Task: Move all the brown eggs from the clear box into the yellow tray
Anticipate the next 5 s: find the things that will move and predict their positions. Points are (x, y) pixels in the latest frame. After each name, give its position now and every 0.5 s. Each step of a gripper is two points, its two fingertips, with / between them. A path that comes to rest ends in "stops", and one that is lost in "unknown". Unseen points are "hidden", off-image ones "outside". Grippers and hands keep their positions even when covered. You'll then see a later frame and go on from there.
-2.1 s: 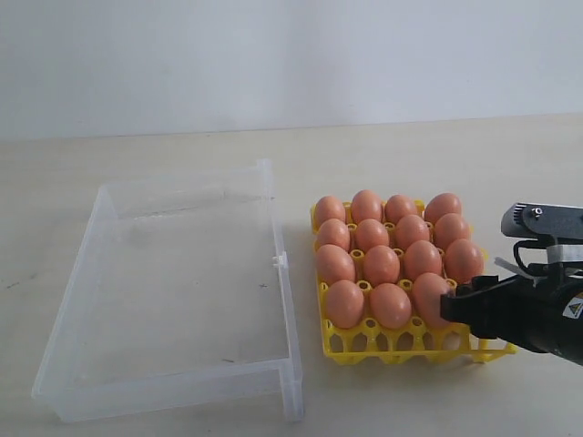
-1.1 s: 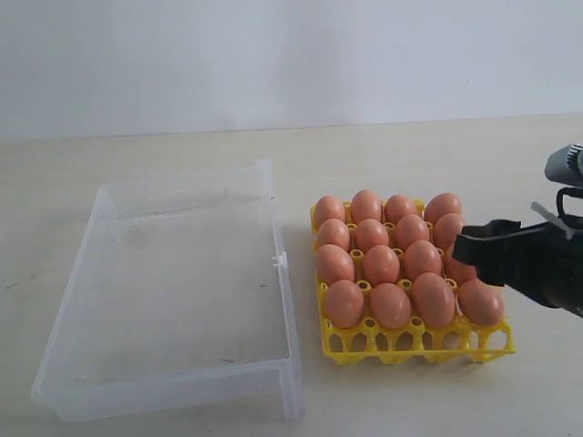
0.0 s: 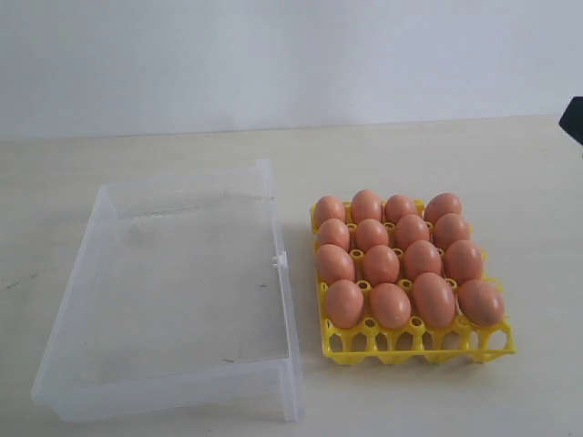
robot's right gripper: (566, 109)/(571, 110) outside outside outside outside outside outside outside outside stops

